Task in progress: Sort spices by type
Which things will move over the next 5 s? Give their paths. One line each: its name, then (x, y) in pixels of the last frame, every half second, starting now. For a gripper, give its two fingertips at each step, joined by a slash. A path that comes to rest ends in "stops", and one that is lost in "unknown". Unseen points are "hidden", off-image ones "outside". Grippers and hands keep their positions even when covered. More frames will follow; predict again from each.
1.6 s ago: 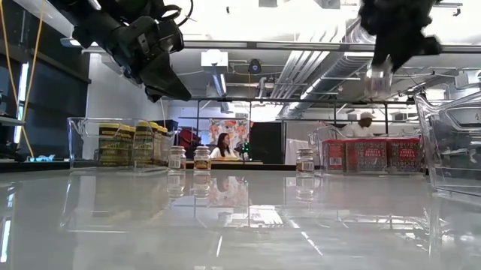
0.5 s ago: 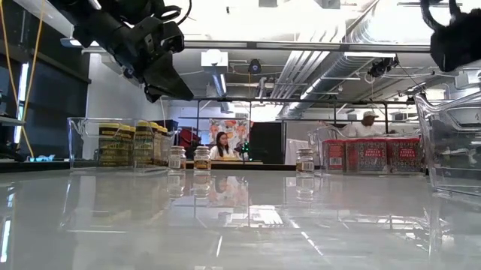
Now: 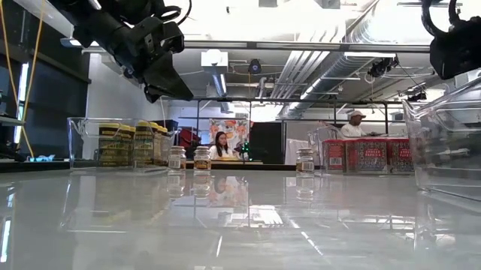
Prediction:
clear plastic bin: (449, 143) (446, 136) (443, 130) (440, 124) (440, 124) (440, 124) (441, 124) (443, 125) (445, 127) (447, 133) (446, 140)
robot's left gripper: (192, 99)/(192, 99) (192, 99)/(192, 99) (192, 99)/(192, 99) (192, 99)/(192, 99) (192, 96)/(192, 96) (289, 112)/(289, 112) (394, 136)/(394, 136) (479, 64)/(479, 64) (383, 87)/(383, 87) (456, 101)/(456, 101) (453, 100)/(453, 100)
robot's right gripper: outside outside outside (460, 6)/(461, 58) outside/(399, 29) (404, 16)/(404, 16) outside outside outside outside (425, 106)/(425, 106)

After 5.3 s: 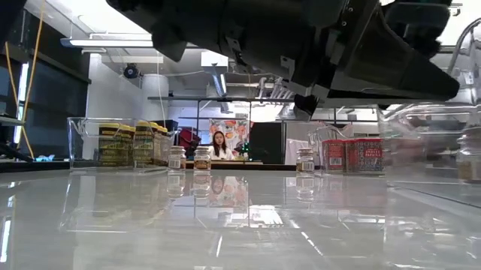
small glass spice jar: (473, 157) (462, 157) (460, 157) (460, 157) (456, 158) (450, 159) (445, 160) stops
robot's left gripper: (456, 93)/(456, 93) (458, 73)/(458, 73) (440, 11)/(440, 11) (315, 82)/(315, 82) (267, 147)/(267, 147) (255, 160)/(255, 160) (255, 160)/(255, 160) (254, 160)/(254, 160) stops
robot's right gripper: (380, 108)/(380, 108) (358, 103)/(358, 103) (402, 56)/(402, 56) (458, 107)/(458, 107) (463, 131)/(463, 131) (452, 138)/(452, 138) (454, 136)/(454, 136) outside outside outside outside

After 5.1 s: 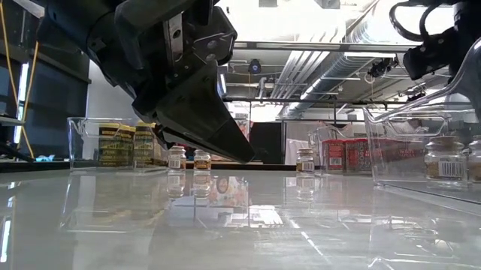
small glass spice jar: (202, 160) (202, 160) (202, 160) (202, 160) (202, 160) (202, 160) (202, 160) (202, 160) (205, 160) (207, 160) (241, 160)
robot's left gripper: (251, 161)/(251, 161) (251, 161)/(251, 161) (251, 161)/(251, 161) (245, 161)/(245, 161) (246, 158)/(246, 158) (225, 49)/(225, 49) (225, 98)/(225, 98) (200, 134)/(200, 134) (202, 135)/(202, 135) (203, 149)/(203, 149) (235, 154)/(235, 154)
robot's right gripper: outside (479, 141)/(479, 141) (448, 102)/(448, 102) outside outside (385, 3)/(385, 3) (312, 63)/(312, 63) (290, 66)/(290, 66) (287, 64)/(287, 64) (287, 64)/(287, 64) (301, 69)/(301, 69)

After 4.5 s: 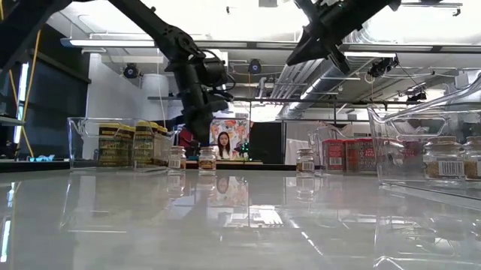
small glass spice jar: (207, 160) (243, 160) (279, 160) (297, 160) (291, 160) (291, 160) (290, 150) (332, 110) (402, 89) (415, 133) (410, 145)
robot's left gripper: (204, 150)/(204, 150) (239, 155)/(239, 155) (311, 149)/(311, 149) (277, 104)/(277, 104) (233, 70)/(233, 70) (204, 85)/(204, 85) (204, 88)/(204, 88) (210, 87)/(210, 87) (234, 97)/(234, 97) stops
robot's right gripper: (287, 64)/(287, 64) (303, 69)/(303, 69) (315, 47)/(315, 47) (310, 53)/(312, 55) (280, 102)/(289, 117) (286, 148)/(289, 150) (284, 166)/(290, 165) (304, 97)/(307, 106) (427, 96)/(425, 109) (403, 130)/(417, 139) (394, 143)/(421, 155)

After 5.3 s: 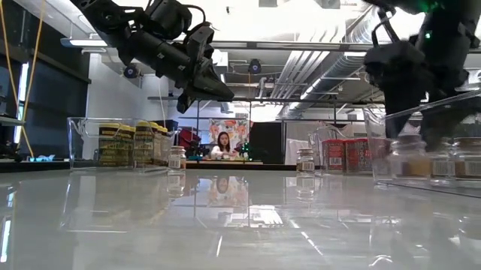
small glass spice jar: (436, 160) (434, 160) (434, 160) (434, 160) (433, 160) (429, 160) stops
small glass spice jar: (409, 157) (406, 159) (406, 159) (406, 159) (404, 160) (399, 160) stops
small glass spice jar: (177, 159) (177, 159) (177, 159) (177, 159) (177, 159) (177, 159) (177, 159) (177, 159) (177, 159) (209, 159) (240, 160)
robot's left gripper: (233, 98)/(233, 98) (233, 98)/(233, 98) (233, 97)/(233, 97) (233, 98)/(233, 98) (233, 98)/(233, 98) (232, 100)/(232, 100) (231, 101)/(231, 101) (205, 105)/(205, 105) (176, 139)/(176, 139) (175, 148)/(175, 148) (233, 146)/(233, 146)
robot's right gripper: (390, 139)/(419, 152) (407, 79)/(407, 99) (409, 122)/(409, 123) (395, 129)/(395, 129) (403, 141)/(403, 141) (397, 141)/(397, 141) (391, 116)/(391, 116) (340, 82)/(340, 82) (297, 76)/(297, 76) (292, 70)/(292, 70) (307, 31)/(307, 31)

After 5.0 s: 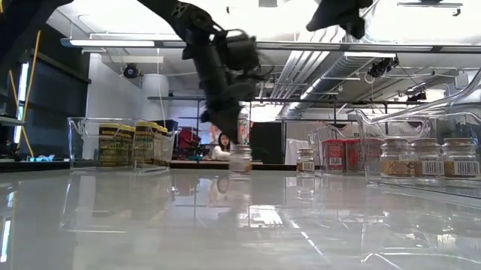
small glass spice jar: (240, 160) (255, 160) (270, 160) (285, 160) (306, 161) (315, 161) (315, 161) (315, 161) (315, 161) (314, 119) (331, 70)
robot's left gripper: (233, 146)/(233, 146) (291, 111)/(291, 111) (241, 94)/(241, 94) (253, 161)/(253, 161) (303, 147)/(303, 147) (255, 99)/(255, 99) (225, 49)/(225, 49) (203, 69)/(203, 69) (202, 74)/(202, 74) (200, 76)/(200, 76) (205, 71)/(205, 71)
robot's right gripper: (307, 31)/(307, 31) (316, 17)/(316, 17) (303, 41)/(303, 41) (302, 41)/(302, 41) (301, 41)/(302, 41) (302, 68)/(306, 73) (310, 126)/(307, 129) (316, 147)/(311, 149) (312, 159)/(309, 160) (316, 154)/(316, 156) (353, 51)/(353, 64)

